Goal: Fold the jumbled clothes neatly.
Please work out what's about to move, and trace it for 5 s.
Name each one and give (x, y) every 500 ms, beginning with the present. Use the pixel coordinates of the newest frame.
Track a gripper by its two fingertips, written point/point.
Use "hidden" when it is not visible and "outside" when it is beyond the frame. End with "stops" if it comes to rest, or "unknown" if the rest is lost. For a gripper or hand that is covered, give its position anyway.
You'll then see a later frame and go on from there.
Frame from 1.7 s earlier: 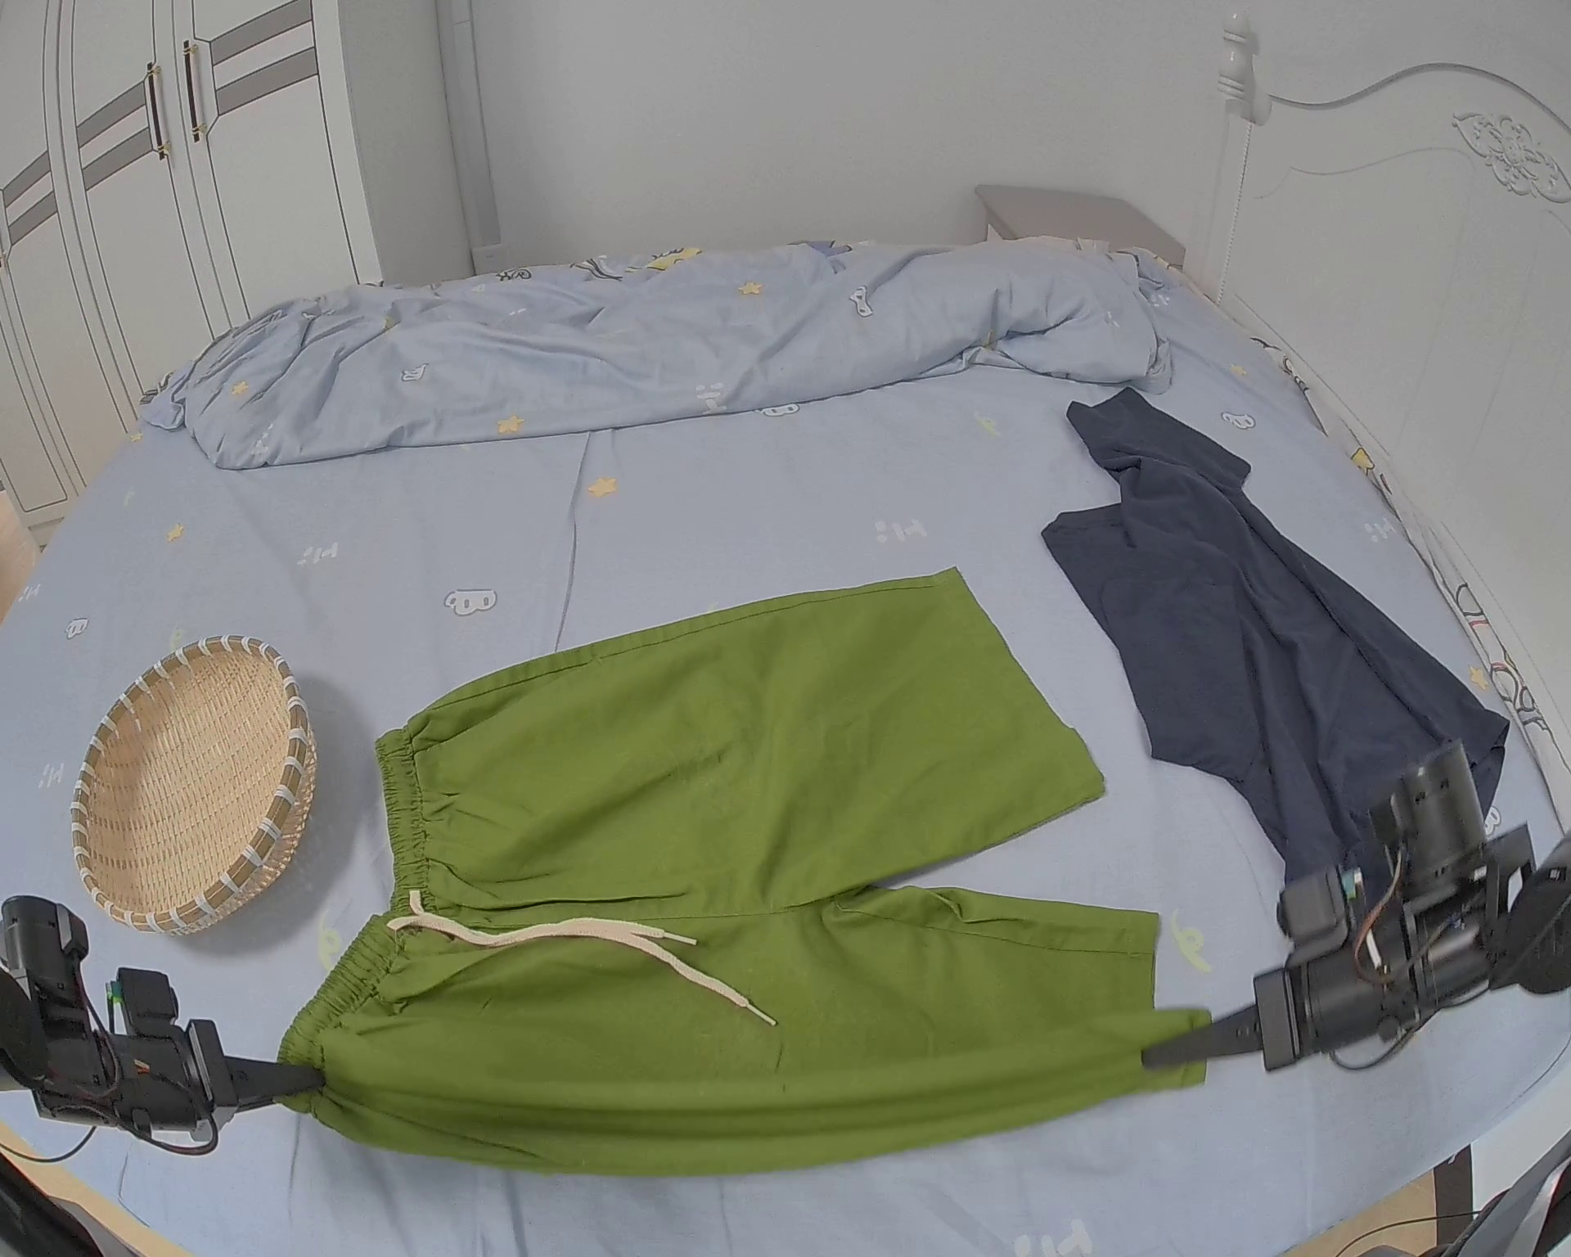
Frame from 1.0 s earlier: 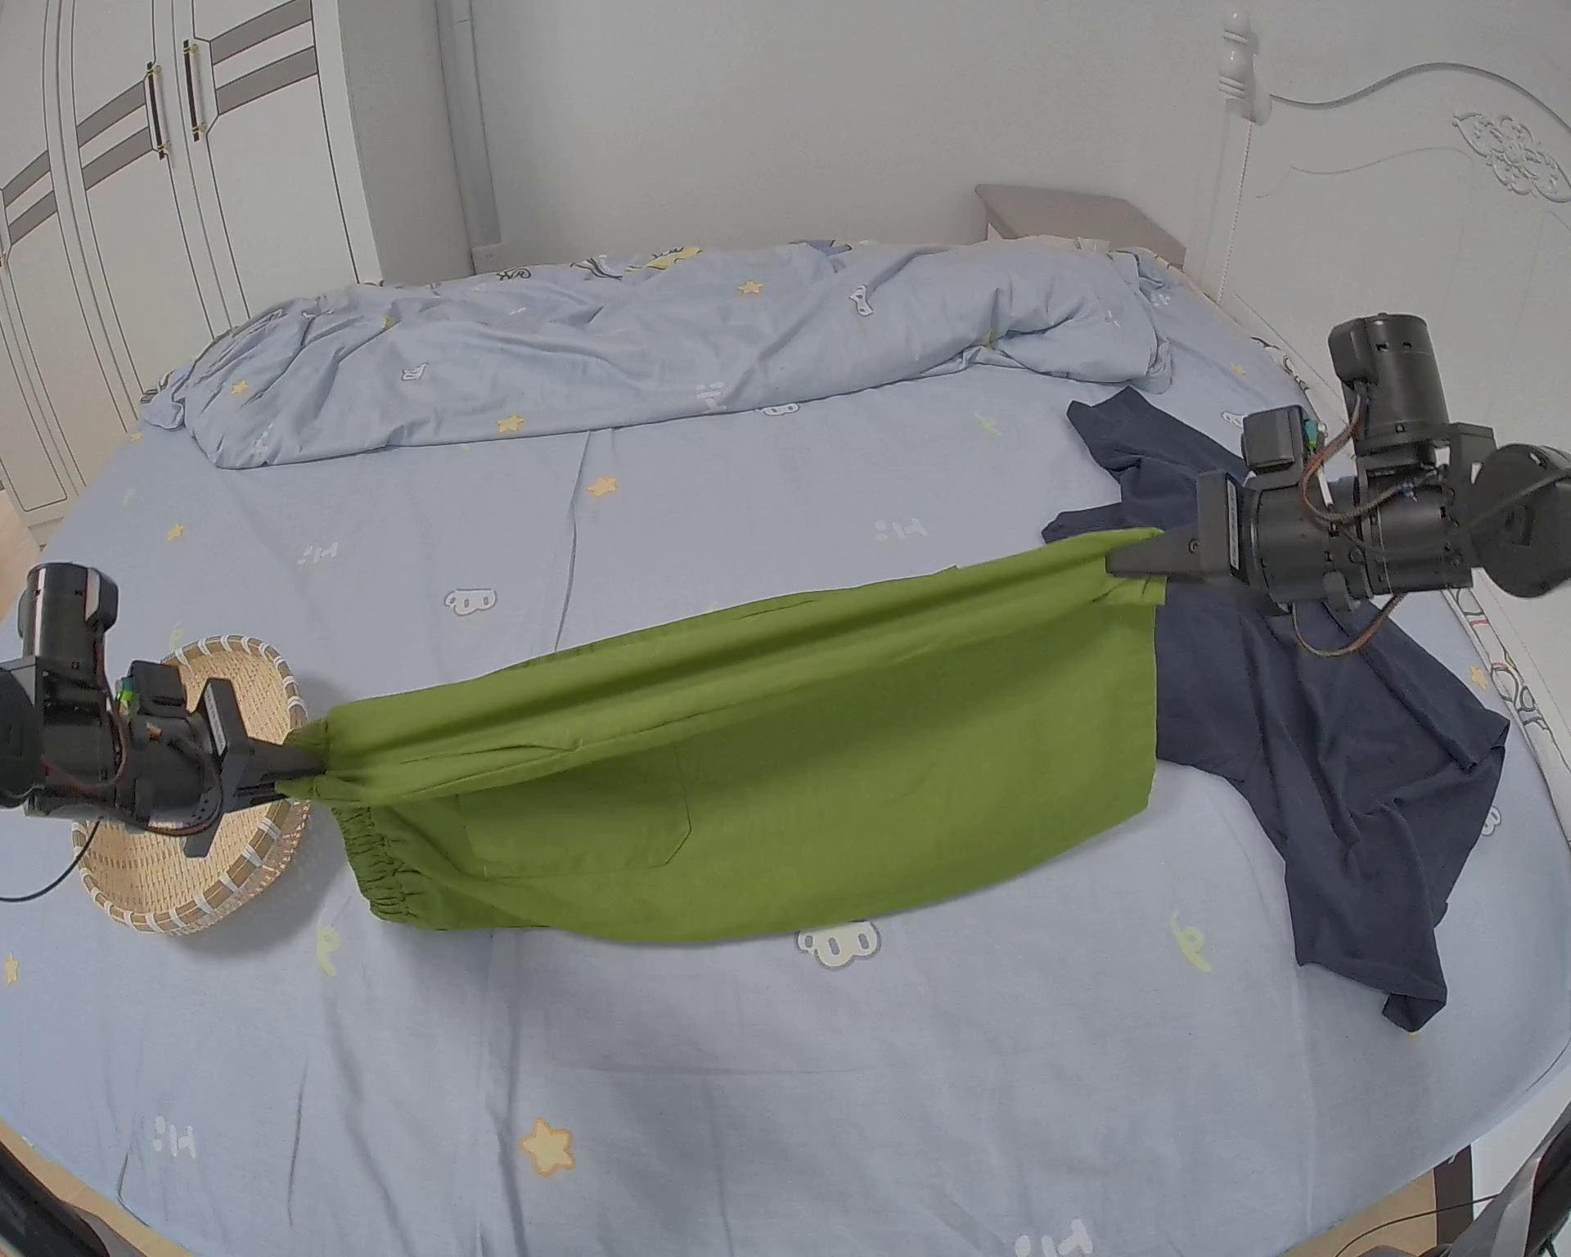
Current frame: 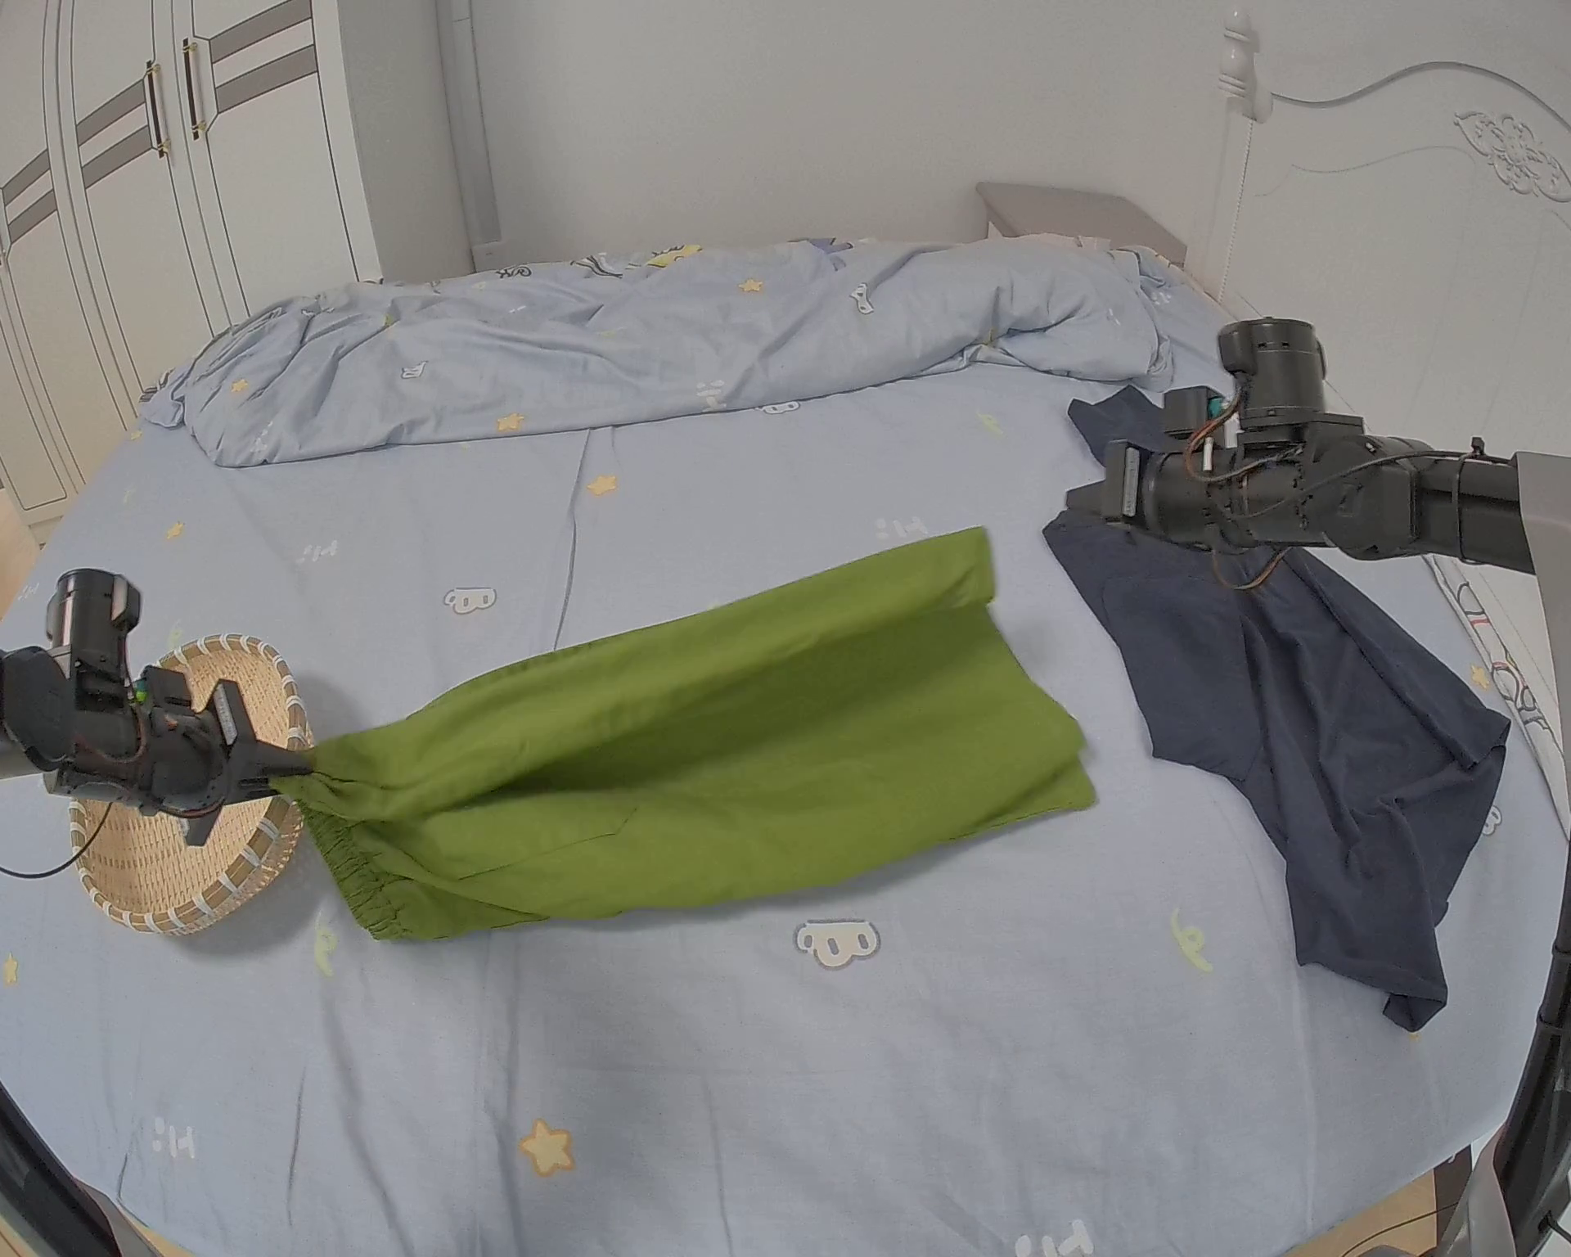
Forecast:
robot's left gripper: (306, 772)/(312, 763) (339, 762)/(345, 754) (389, 715)/(396, 707) (378, 727)/(385, 719) (365, 729)/(372, 721) (369, 730)/(375, 722) (370, 732)/(377, 724) (372, 732)/(379, 725) (373, 733)/(380, 725) (381, 736)/(387, 729) (385, 740)/(392, 732)
robot's right gripper: (1071, 502)/(1076, 504) (1040, 525)/(1046, 526) (1052, 592)/(1057, 594) (1023, 647)/(1080, 661) (1002, 658)/(1085, 686) (976, 692)/(1058, 716) (968, 706)/(1050, 729) (981, 699)/(1065, 723) (965, 713)/(1051, 743) (966, 707)/(1047, 735) (971, 704)/(1044, 731)

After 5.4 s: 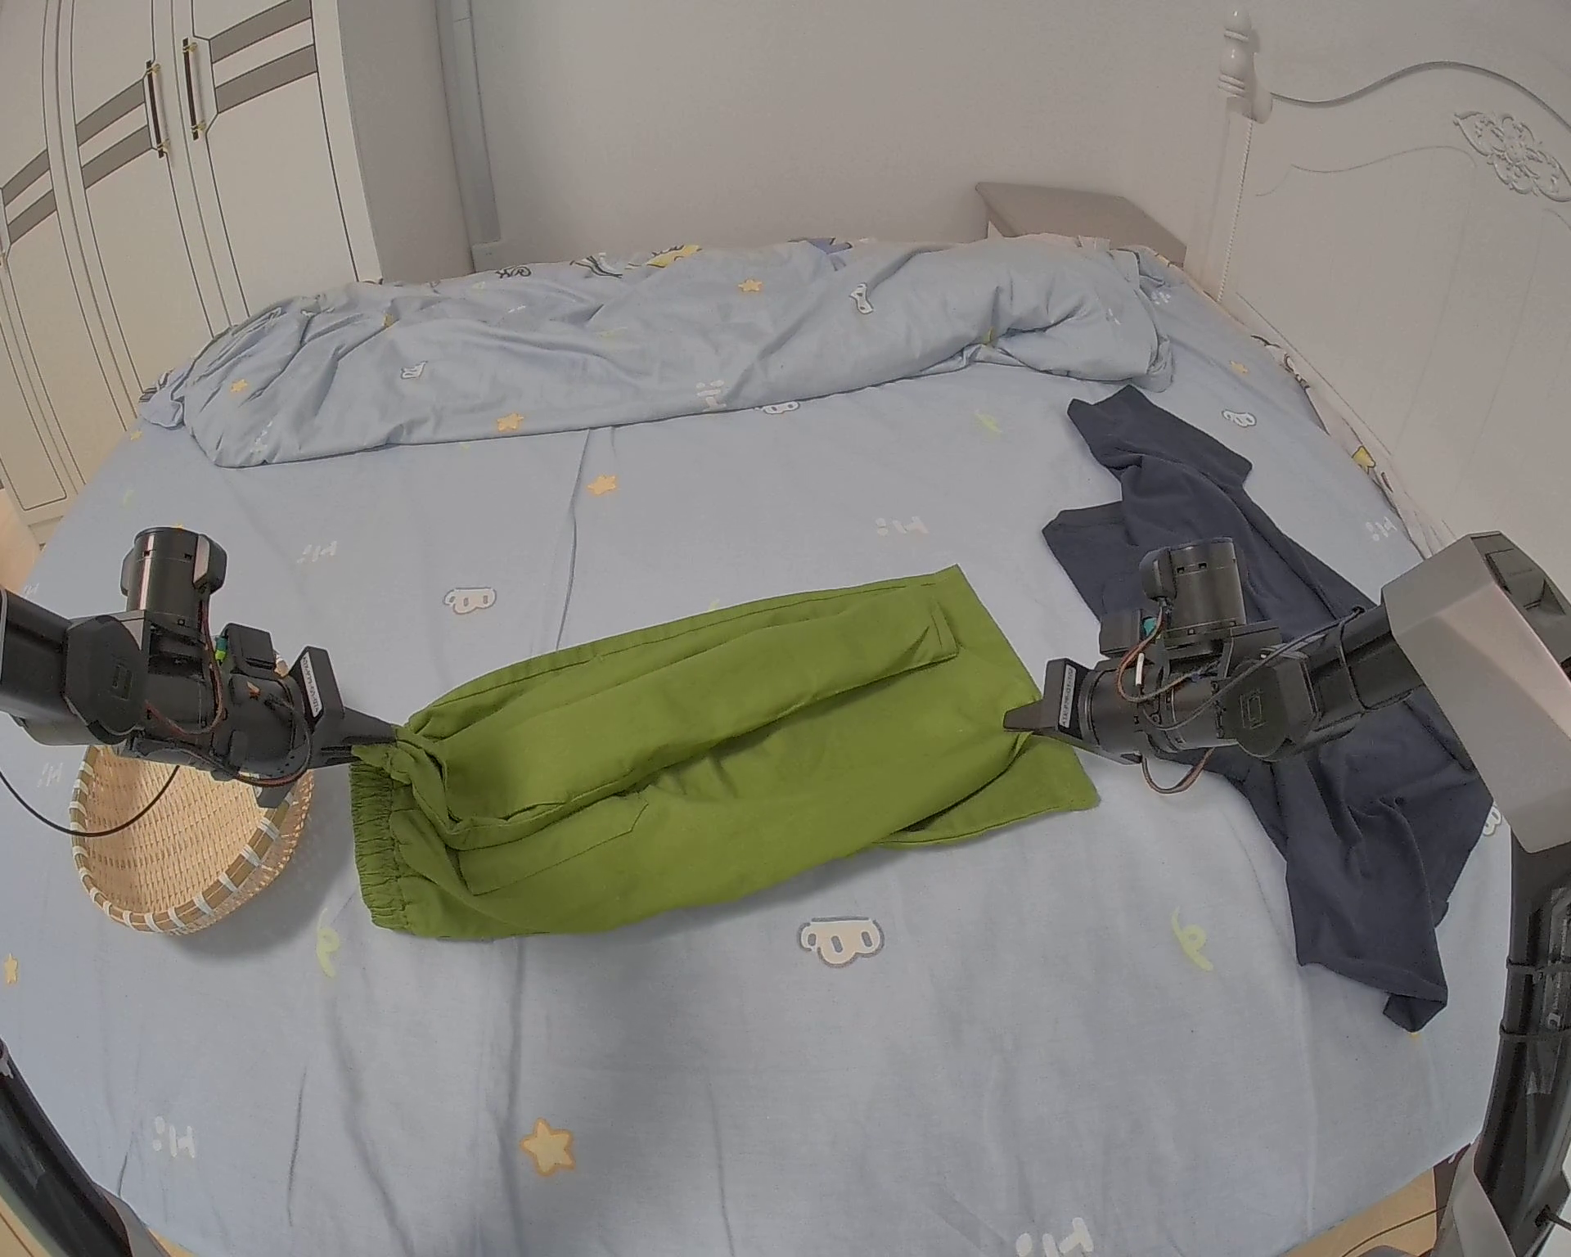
robot's left gripper: (385, 741)/(392, 733) (384, 739)/(391, 732) (385, 739)/(392, 732) (386, 735)/(393, 727) (391, 737)/(398, 729) (392, 716)/(399, 709) (373, 741)/(431, 675) (397, 709)/(458, 630) (410, 680)/(463, 599) (422, 694)/(477, 613) (426, 663)/(484, 577)
robot's right gripper: (1011, 719)/(1017, 722) (1040, 731)/(1047, 733) (1057, 756)/(1063, 758) (1082, 747)/(1089, 749) (1046, 740)/(1118, 762) (1049, 712)/(1136, 741) (1052, 708)/(1139, 738) (1058, 702)/(1144, 732) (1073, 692)/(1158, 724) stops

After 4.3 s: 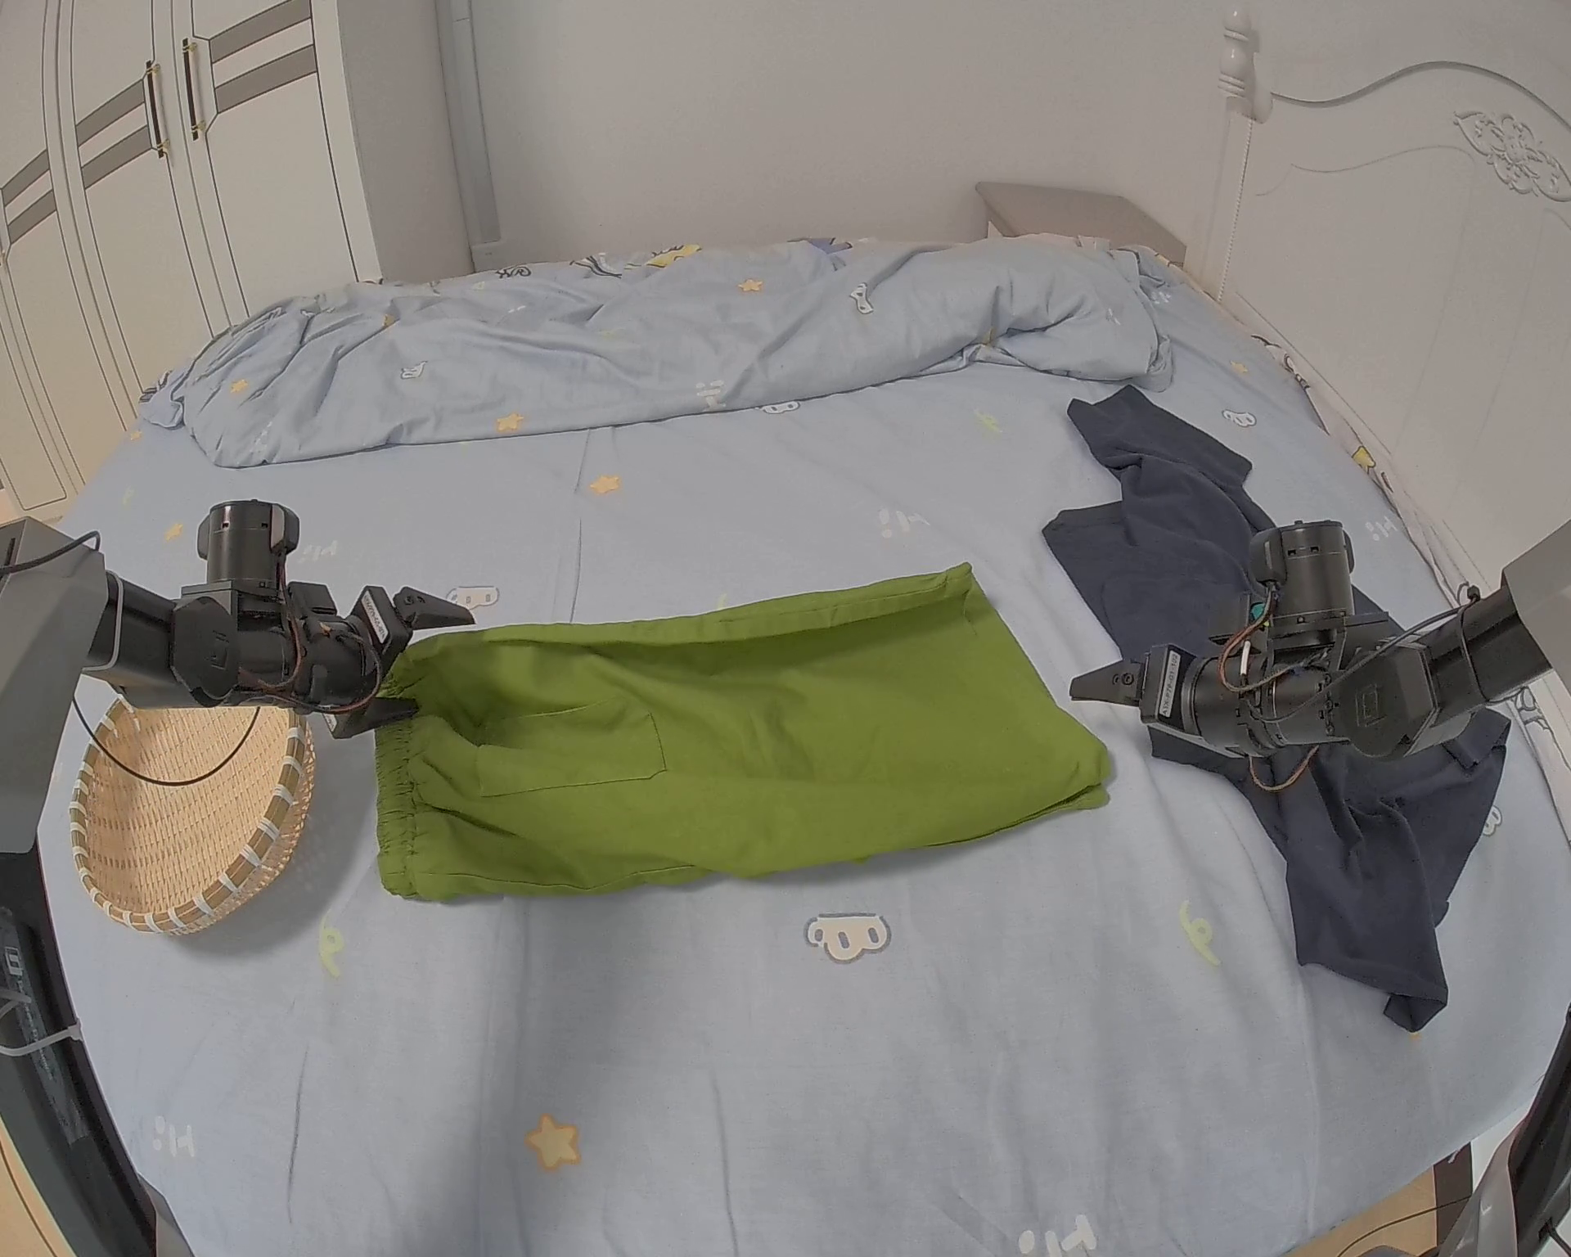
robot's left gripper: (416, 699)/(470, 618) (418, 674)/(475, 589) (446, 651)/(502, 567) (459, 643)/(511, 558) (439, 653)/(493, 559) (377, 788)/(435, 711) (387, 818)/(444, 751) (418, 816)/(475, 750) (446, 786)/(454, 778) (428, 756)/(437, 745) (426, 747)/(434, 737)
robot's right gripper: (1075, 690)/(1159, 722) (1071, 693)/(1156, 725) (1074, 686)/(1159, 718) (1080, 678)/(1164, 711) (1080, 677)/(1164, 710) (1079, 669)/(1164, 702) (1071, 675)/(1157, 708) (1071, 675)/(1158, 707) (1074, 674)/(1159, 707) (1070, 716)/(1151, 756) (1037, 743)/(1112, 785)

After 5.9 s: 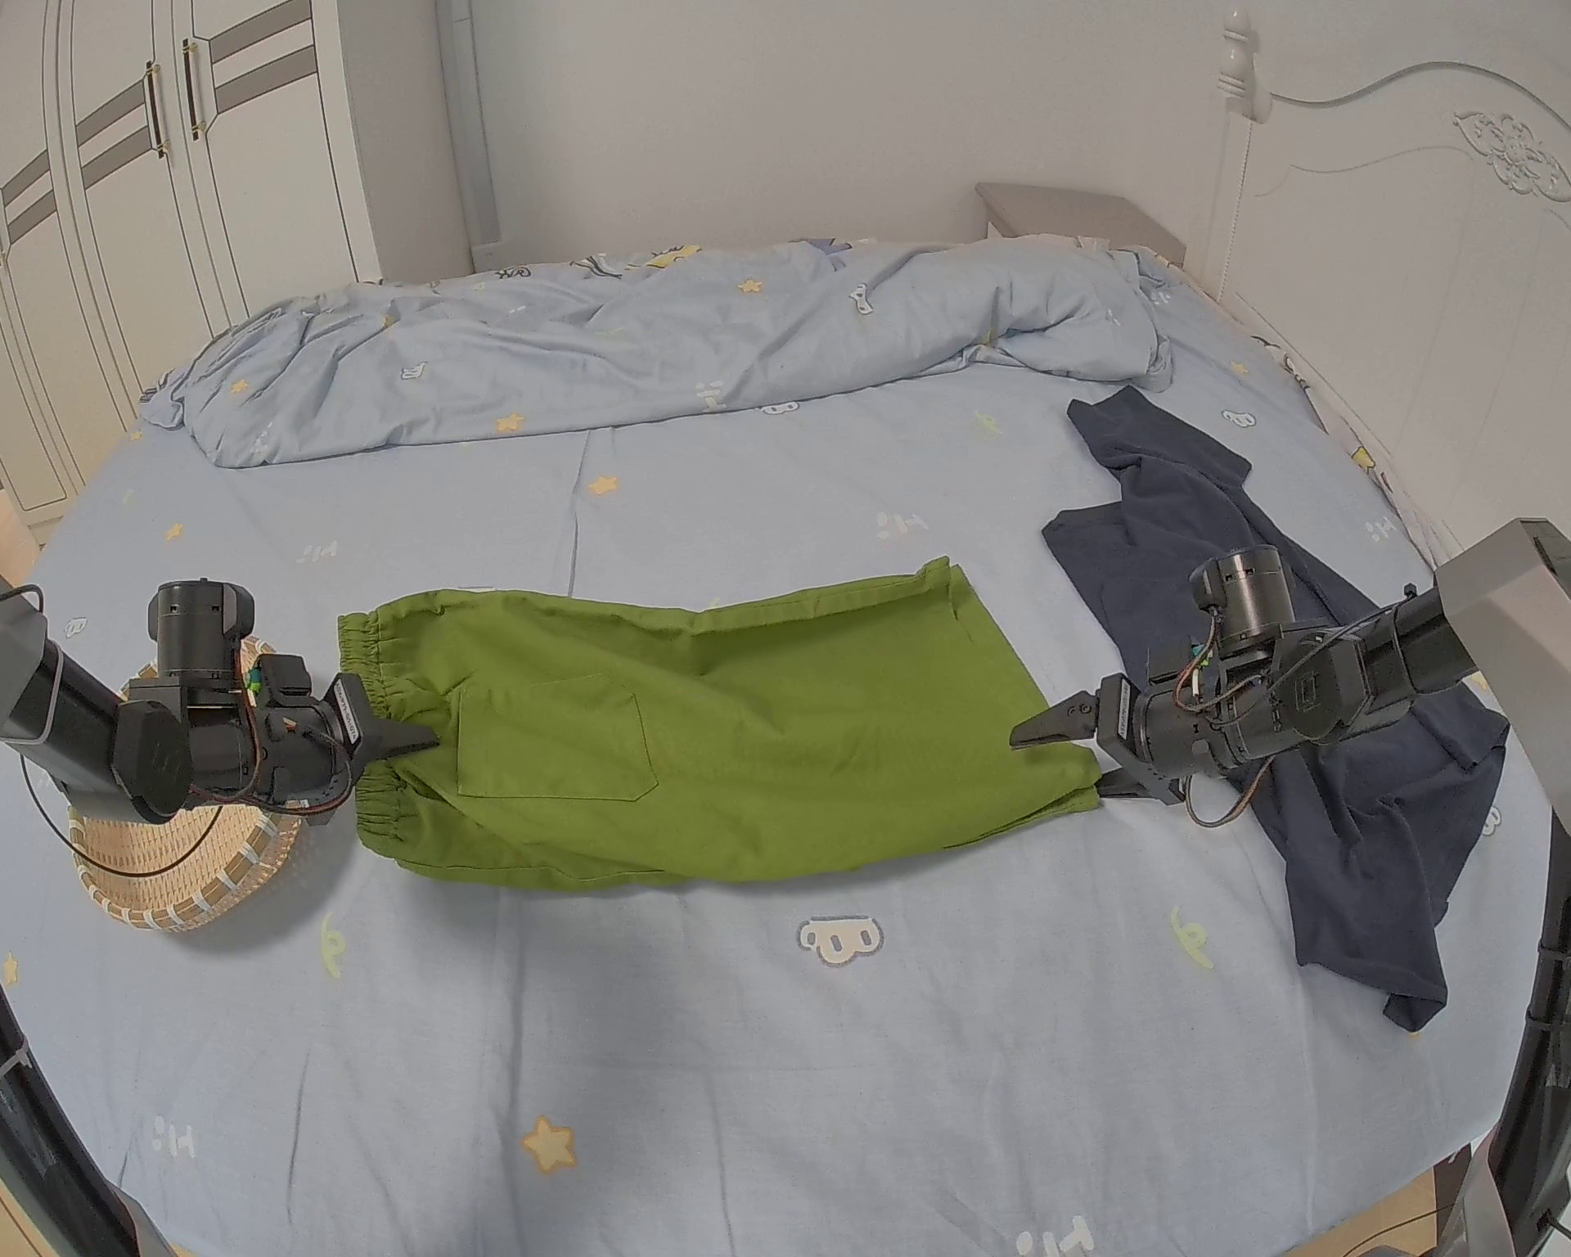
green shorts: (700, 729) (697, 729) (712, 764) (715, 908) (717, 999) stops
robot's left gripper: (425, 746)/(433, 735) (423, 745)/(431, 735) (419, 773)/(428, 763) (383, 910)/(393, 905) (368, 1004)/(378, 1001) (368, 1000)/(379, 997) (364, 989)/(374, 986) stops
robot's right gripper: (1012, 741)/(1075, 788) (1051, 763)/(1057, 768) (1091, 786)/(1097, 790) (1123, 996)/(1130, 997) (1095, 1130)/(1135, 1123) (1085, 1032)/(1177, 1008) (1008, 872)/(1095, 834) (977, 880)/(1055, 842) (966, 862)/(1042, 826) (991, 838)/(1009, 830) (1025, 829)/(1031, 826)

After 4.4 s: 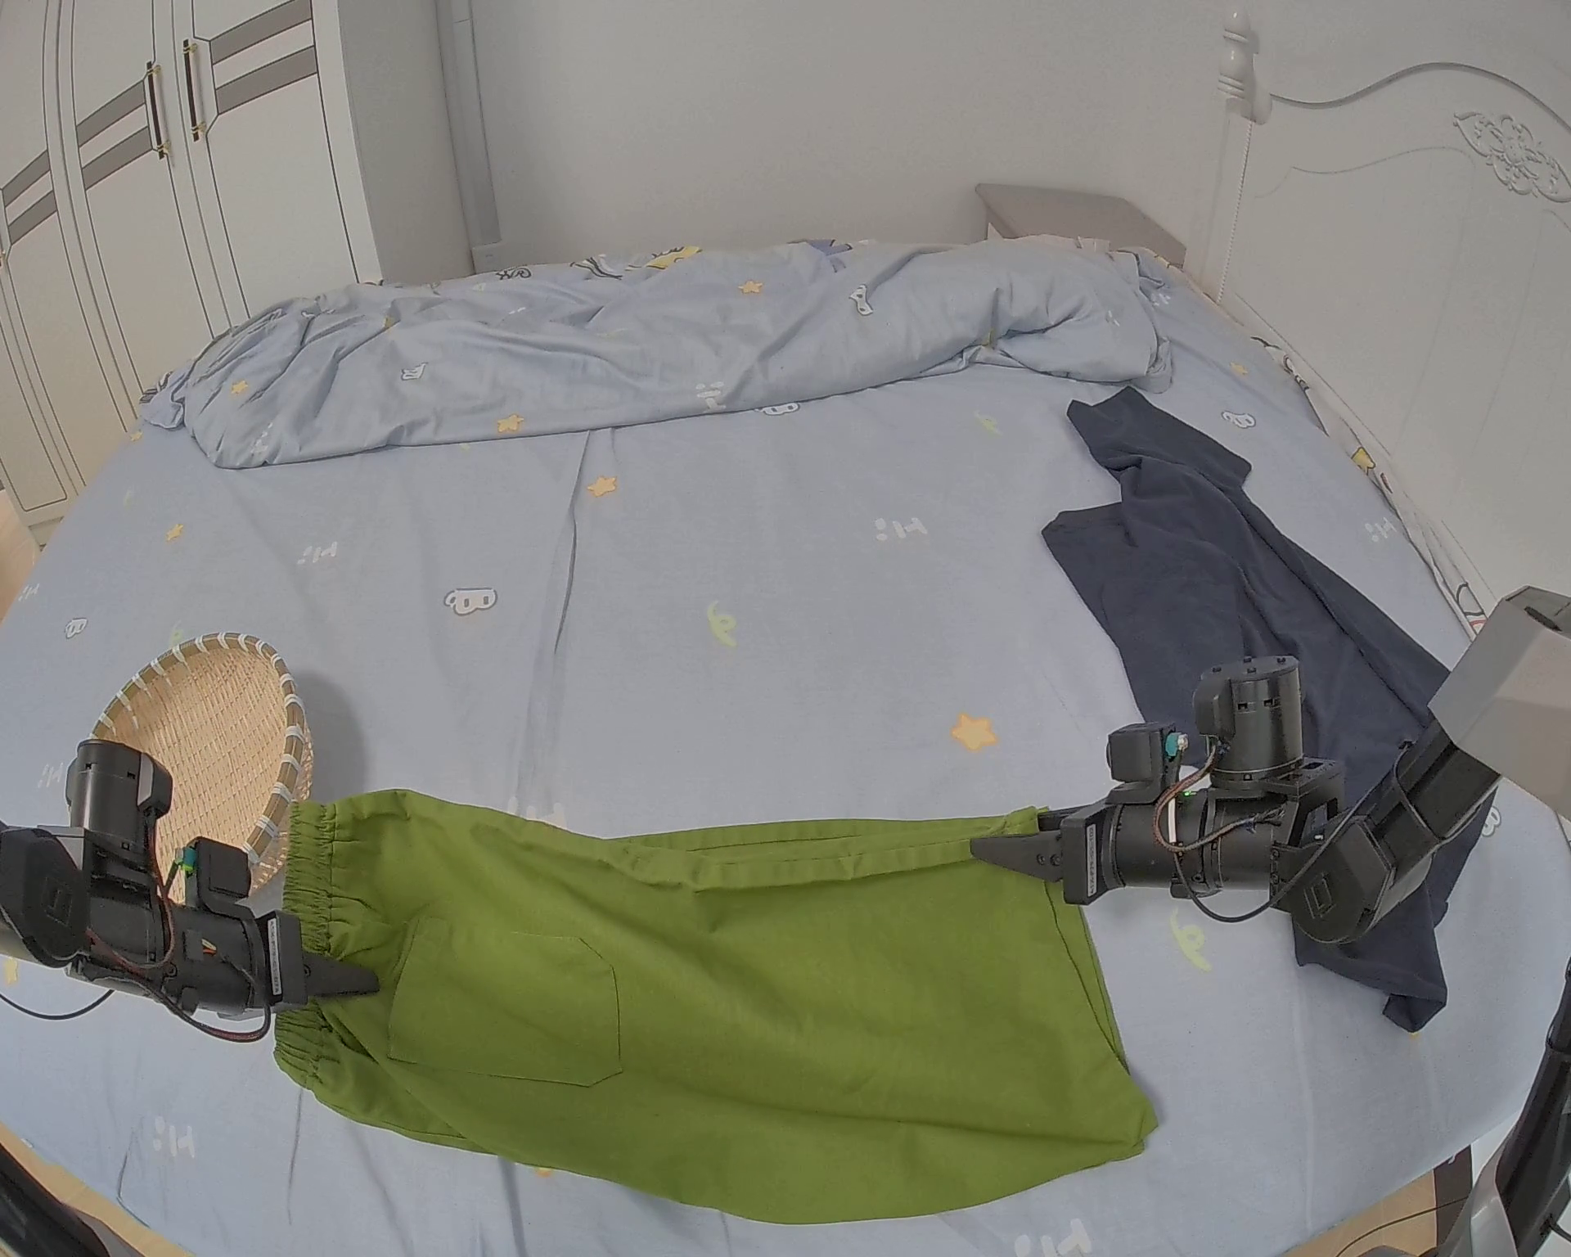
green shorts: (712, 1004) (715, 1000) (723, 997) (731, 998) (705, 995) (652, 984) (642, 968) (697, 967) (781, 990) (822, 1007) (835, 1024)
robot's left gripper: (363, 981)/(374, 979) (364, 983)/(375, 981) (368, 987)/(379, 985) (376, 1002)/(387, 1001) (360, 988)/(372, 988) (275, 929)/(287, 928) (303, 887)/(319, 886) (496, 822)/(519, 816) (732, 909)/(760, 908) (868, 936)/(928, 928) (889, 950)/(1072, 898)
robot's right gripper: (976, 844)/(1024, 823) (1017, 831)/(1023, 829) (1059, 812)/(1064, 811) (1051, 790)/(1061, 787) (1023, 807)/(1098, 789) (1047, 761)/(1121, 750) (1051, 753)/(1124, 743) (1051, 753)/(1125, 743) (1055, 757)/(1128, 747) (1055, 766)/(1129, 756) (1064, 773)/(1137, 768)

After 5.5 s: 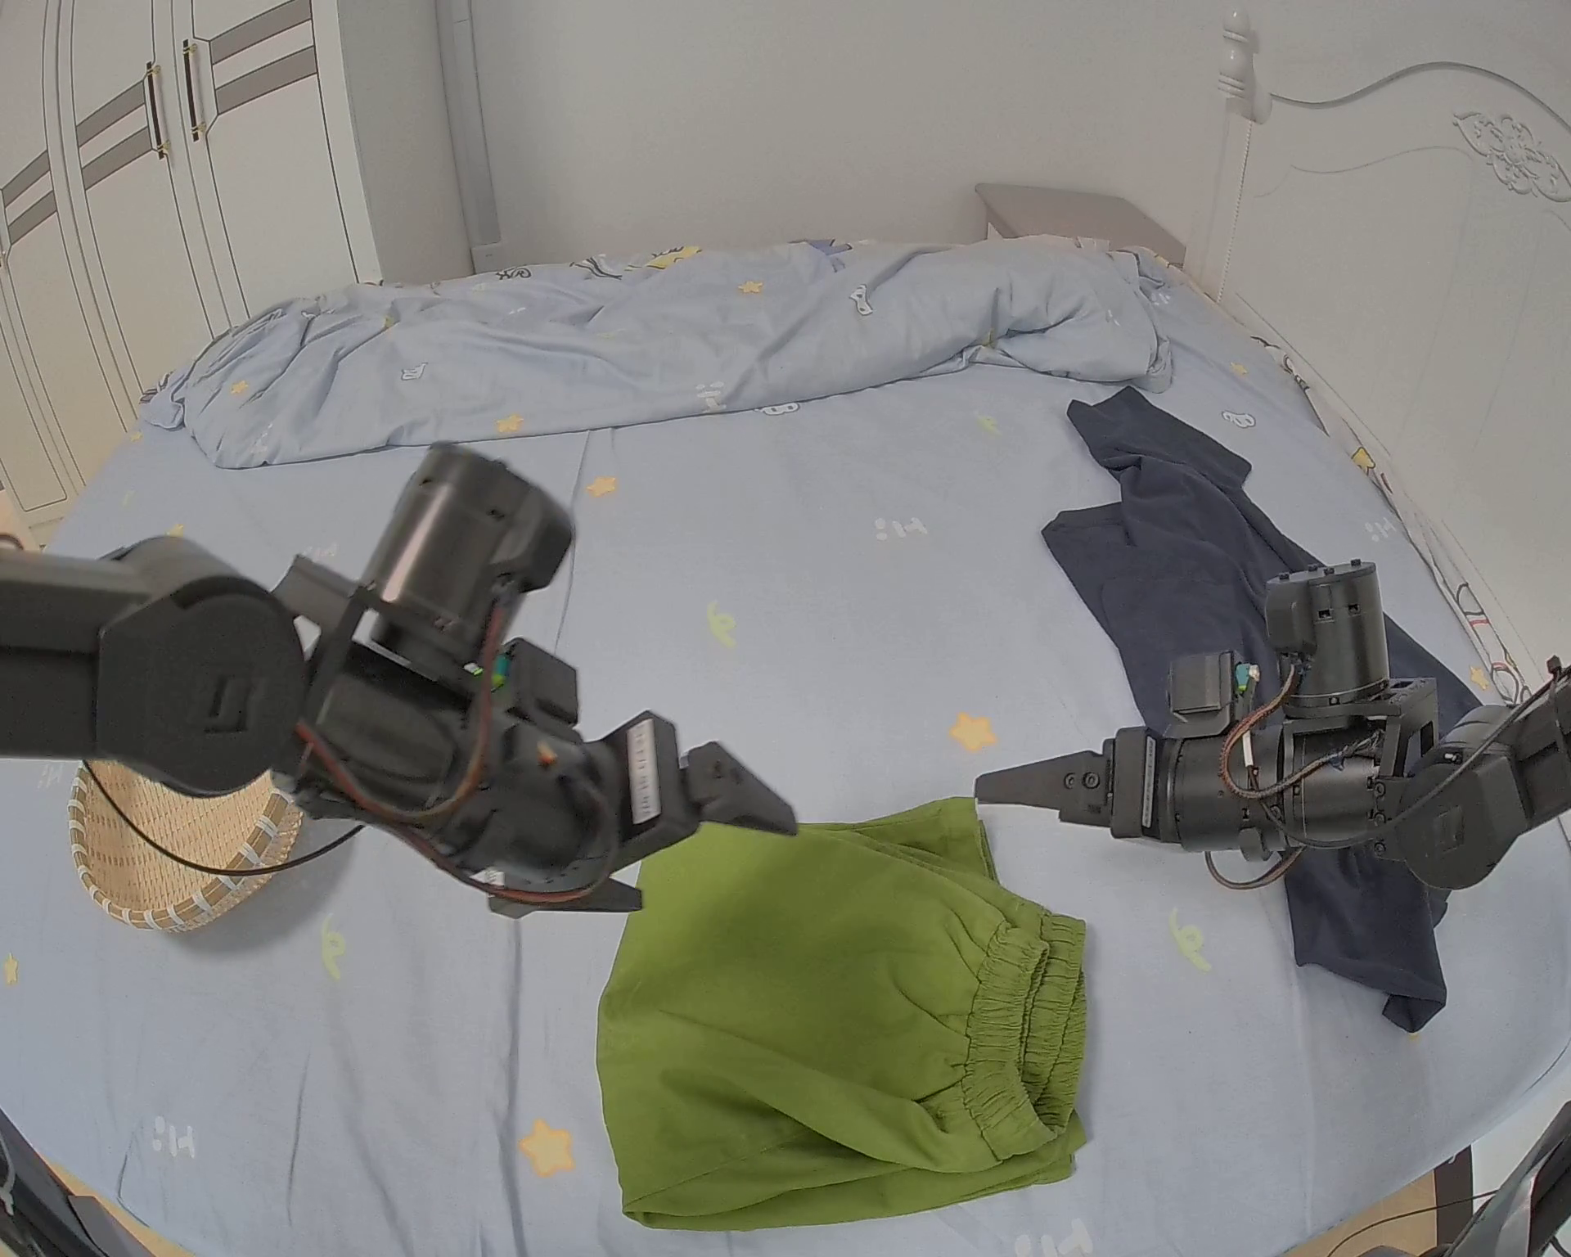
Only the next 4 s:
green shorts: (832, 1024) (839, 1027) (846, 1029) (856, 1029) (867, 1029) (724, 999) (643, 975) (602, 954) (610, 963)
robot's left gripper: (645, 886)/(791, 819) (561, 938)/(660, 904) (637, 993)/(738, 974) (724, 1012)/(829, 992) (785, 1024)/(803, 1021) (682, 973)/(693, 969) (559, 894)/(570, 890) (567, 908)/(579, 905) (593, 942)/(606, 941)
robot's right gripper: (979, 790)/(1061, 811) (838, 992)/(950, 994) (890, 1137)/(995, 1132) (918, 1084)/(1006, 1085) (923, 1075)/(1009, 1075) (967, 829)/(1042, 862) (1051, 713)/(1116, 765) stops

